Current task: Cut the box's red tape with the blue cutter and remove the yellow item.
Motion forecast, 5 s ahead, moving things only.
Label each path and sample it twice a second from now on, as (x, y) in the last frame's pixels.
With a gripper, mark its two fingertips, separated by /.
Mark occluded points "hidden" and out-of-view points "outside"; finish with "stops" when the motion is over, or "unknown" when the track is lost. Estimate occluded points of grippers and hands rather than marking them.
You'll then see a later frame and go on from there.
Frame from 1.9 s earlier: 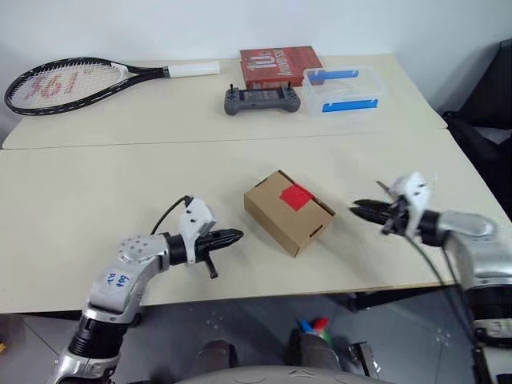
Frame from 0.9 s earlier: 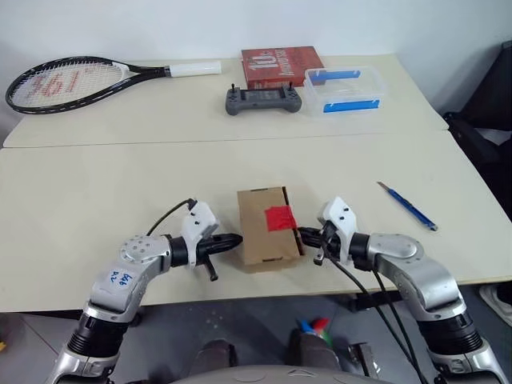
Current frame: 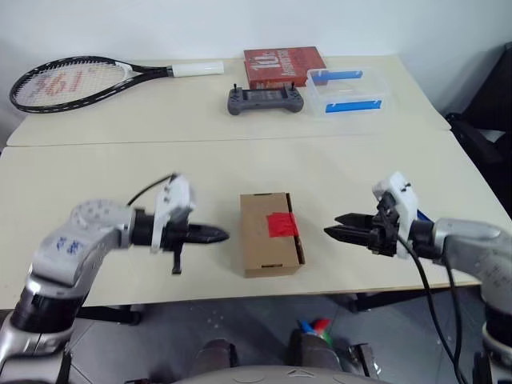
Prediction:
cardboard box with red tape: (272, 235) (275, 235) (275, 235) (275, 235) (275, 235) (277, 235) (278, 235) (285, 235) stops
left gripper: (230, 237)/(228, 234) (269, 226)/(268, 223) (270, 226)/(269, 224) (271, 227)/(270, 224) (272, 227)/(271, 225) (271, 228)/(270, 226) (272, 229)/(271, 226) (271, 230)/(271, 227) (271, 230)/(271, 227) (269, 230)/(268, 227) (266, 230)/(265, 227)
right gripper: (323, 230)/(334, 218) (299, 226)/(320, 213) (297, 226)/(318, 213) (295, 226)/(315, 213) (293, 226)/(314, 213) (298, 230)/(319, 222) (293, 228)/(315, 211) (318, 233)/(339, 214) (320, 232)/(339, 214) (308, 234)/(322, 225) (297, 237)/(306, 235)

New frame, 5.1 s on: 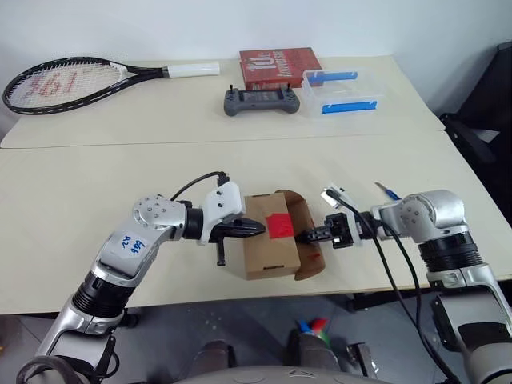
cardboard box with red tape: (282, 235) (293, 232) (317, 226) (347, 218) (362, 212) (359, 214) (354, 216) (351, 217) (353, 218) (362, 219) (342, 229)
yellow and white plush toy: hidden hidden hidden hidden hidden hidden hidden hidden hidden (329, 235) (308, 239)
left gripper: (266, 230)/(265, 227) (275, 228)/(274, 225) (296, 224)/(294, 222) (316, 225)/(315, 223) (318, 227)/(316, 225) (313, 230)/(311, 227) (295, 234)/(294, 231) (335, 204)/(334, 202) (347, 217)/(346, 214) (306, 232)/(305, 230) (282, 230)/(281, 228)
right gripper: (294, 238)/(302, 238) (305, 234)/(309, 234) (330, 226)/(333, 226) (360, 213)/(363, 213) (373, 205)/(376, 205) (365, 206)/(368, 206) (359, 206)/(362, 206) (354, 206)/(358, 206) (354, 206)/(358, 206) (396, 203)/(399, 203) (370, 222)/(373, 222)

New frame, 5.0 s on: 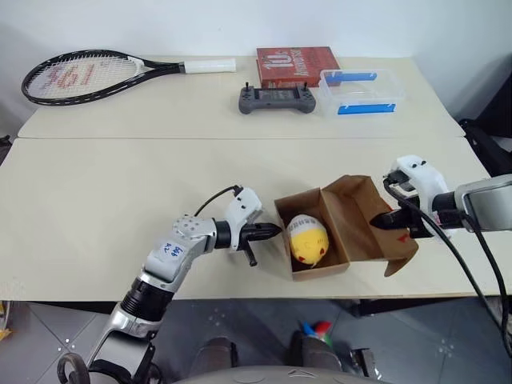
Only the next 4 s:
cardboard box with red tape: (342, 229) (342, 227) (333, 227) (341, 228) (341, 228) (344, 227) (327, 224) stops
yellow and white plush toy: (308, 239) (299, 240) (294, 239) (302, 240) (302, 237) (302, 222) (241, 159) (161, 172) (107, 203)
left gripper: (282, 230)/(281, 228) (244, 234)/(236, 215) (172, 251)/(161, 221) (264, 210)/(262, 177) (306, 241)/(310, 222) (305, 221)/(307, 213) (238, 158)/(239, 153) (158, 174)/(147, 168) (105, 210)/(77, 202)
right gripper: (370, 222)/(373, 222) (386, 186)/(414, 167) (376, 246)/(387, 197) (380, 242)/(399, 190) (386, 257)/(411, 205) (374, 264)/(402, 214) (332, 255)/(350, 201) (307, 244)/(319, 192) (301, 238)/(310, 190)

